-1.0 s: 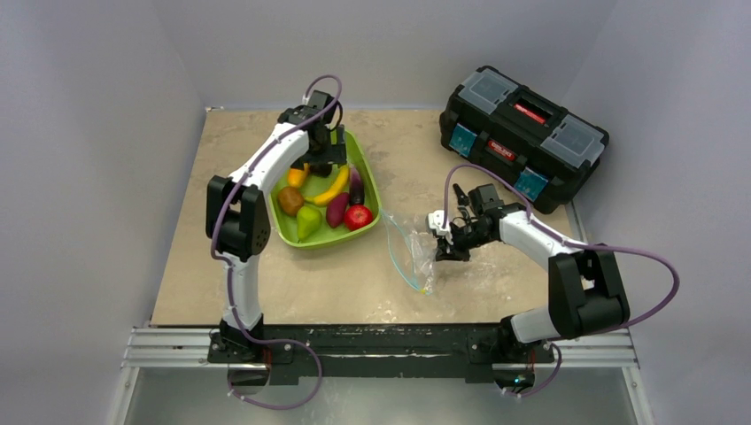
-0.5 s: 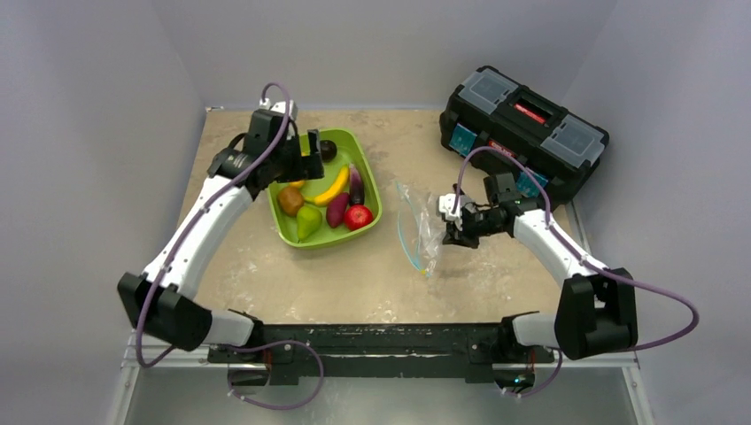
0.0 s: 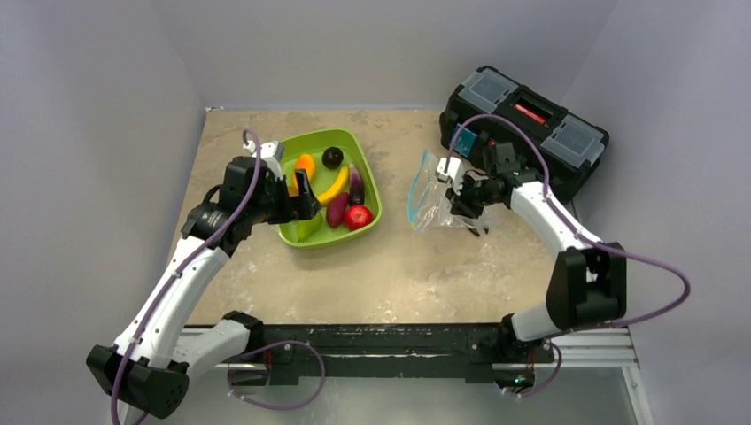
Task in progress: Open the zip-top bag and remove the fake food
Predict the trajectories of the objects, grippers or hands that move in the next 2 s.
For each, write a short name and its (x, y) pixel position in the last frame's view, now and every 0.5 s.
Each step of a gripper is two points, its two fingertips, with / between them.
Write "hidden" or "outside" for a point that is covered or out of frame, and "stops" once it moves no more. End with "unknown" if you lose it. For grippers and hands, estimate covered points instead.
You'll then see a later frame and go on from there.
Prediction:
robot's left gripper: (285, 209)/(320, 205) (282, 219)/(315, 217) (267, 197)/(302, 197) (233, 181)/(275, 187) (230, 192)/(272, 198)
robot's right gripper: (450, 212)/(451, 210) (433, 184)/(441, 166) (468, 149)/(494, 116) (488, 134)/(526, 108) (498, 137)/(539, 114)

